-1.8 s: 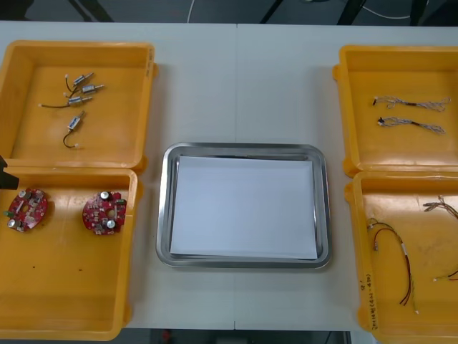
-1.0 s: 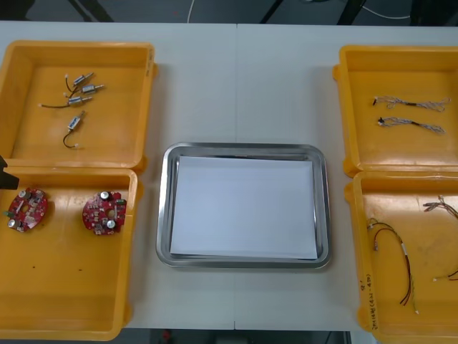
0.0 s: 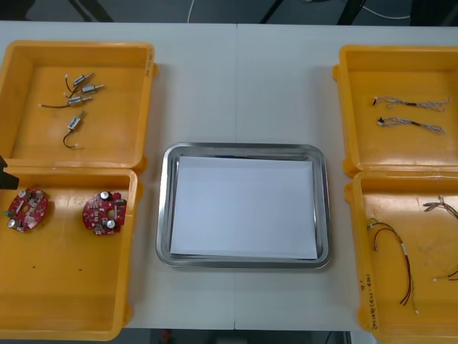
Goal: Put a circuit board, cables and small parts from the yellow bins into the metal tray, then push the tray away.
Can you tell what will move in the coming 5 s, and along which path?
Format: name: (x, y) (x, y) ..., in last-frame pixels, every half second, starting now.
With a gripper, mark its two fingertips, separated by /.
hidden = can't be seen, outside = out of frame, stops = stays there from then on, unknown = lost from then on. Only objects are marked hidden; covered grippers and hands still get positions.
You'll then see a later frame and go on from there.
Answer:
robot's left gripper: (15, 185)/outside (15, 185)/outside (15, 185)/outside (15, 185)/outside (21, 191)/outside (4, 204)/outside (0, 198)/outside (4, 197)/outside (12, 201)/outside (17, 205)/outside (22, 210)/outside

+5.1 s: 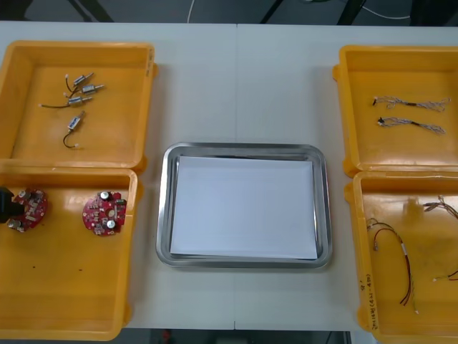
round red circuit board: (27, 210) (27, 210) (27, 210) (27, 210) (28, 209) (34, 210) (40, 215) stops
robot's left gripper: (22, 212)/outside (26, 217)/(4, 221) (26, 221)/(4, 225) (26, 222)/(4, 226) (26, 225)/(6, 228) (21, 225)/(16, 225) (22, 227)/(19, 228) (15, 227)/(15, 227) (2, 230)/(1, 230) (15, 224)/outside (15, 220)/outside
robot's right gripper: outside outside outside outside (456, 234)/outside (455, 231)/outside (456, 232)/outside (457, 236)/outside (456, 236)/outside (456, 236)/outside outside

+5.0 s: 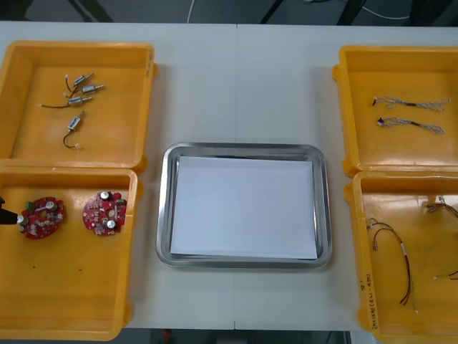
round red circuit board: (41, 218) (41, 218) (41, 218) (41, 218) (39, 218) (38, 219) (36, 219) (35, 220) (38, 234) (45, 242) (50, 246)
red, black and yellow cable: (452, 236) (452, 234) (457, 204) (457, 173) (454, 173) (453, 173) (454, 178) (453, 181) stops
robot's left gripper: (15, 220)/outside (14, 215)/outside (26, 214)/(3, 218) (31, 217)/(8, 220) (32, 218)/(9, 221) (24, 219)/(18, 220) (23, 218)/(16, 219) (20, 219)/(13, 220) (23, 233)/(16, 233) (30, 242)/(23, 242) (35, 245)/(28, 245)

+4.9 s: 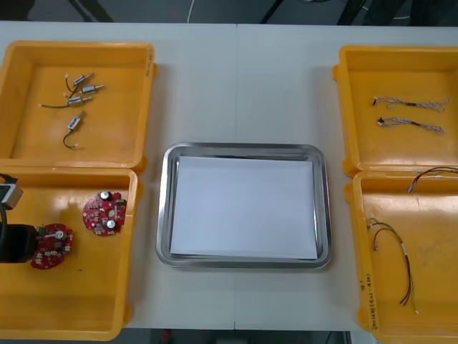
robot's left gripper: (35, 245)/(28, 245) (43, 243)/(20, 243) (43, 243)/(20, 243) (38, 235)/(14, 235) (38, 221)/(13, 227) (40, 216)/(15, 222) (54, 222)/(31, 227) (55, 220)/(32, 225) (53, 227)/(30, 232) (43, 230)/(40, 231) (44, 230)/(40, 230)

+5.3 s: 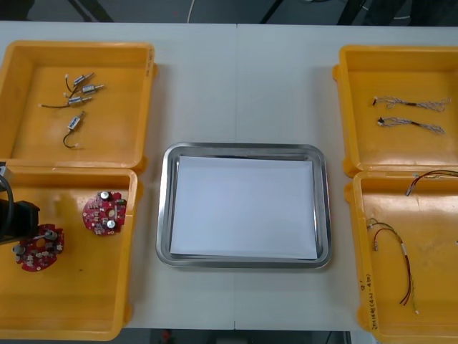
round red circuit board: (39, 247) (28, 239) (20, 224) (58, 208) (96, 192) (144, 194) (184, 212) (201, 226) (203, 229) stops
robot's left gripper: (32, 229)/(28, 230) (23, 219)/(18, 219) (16, 200)/(12, 200) (46, 176)/(42, 176) (85, 170)/(81, 170) (136, 172)/(132, 173) (174, 193)/(170, 194) (189, 209)/(185, 210) (191, 212)/(187, 213) (192, 212)/(185, 214) (198, 206)/(176, 214)

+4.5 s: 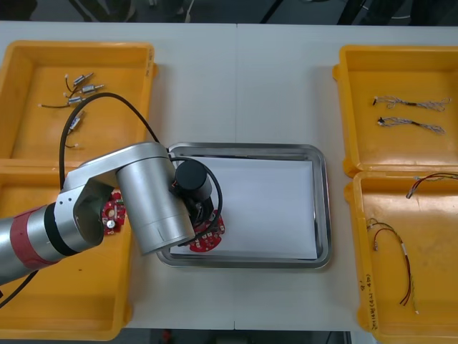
red, black and yellow cable: (452, 190) (452, 190) (451, 191) (424, 197) (382, 200) (335, 201) (297, 205) (285, 223) (281, 228) stops
robot's left gripper: (192, 212)/(185, 214) (198, 206)/(176, 214) (195, 196)/(172, 205) (166, 179)/(141, 191) (125, 158)/(98, 167) (82, 140)/(54, 148) (49, 129)/(20, 135) (42, 126)/(16, 128) (53, 111)/(29, 112) (68, 110)/(46, 109) (78, 118)/(57, 115)
robot's right gripper: outside outside outside (440, 189)/(440, 188) (388, 186)/(388, 185) (324, 182)/(324, 181) (296, 192)/(296, 192) (285, 211)/(285, 210) (280, 219)/(280, 219) (281, 215)/(281, 214) (280, 220)/(282, 209)

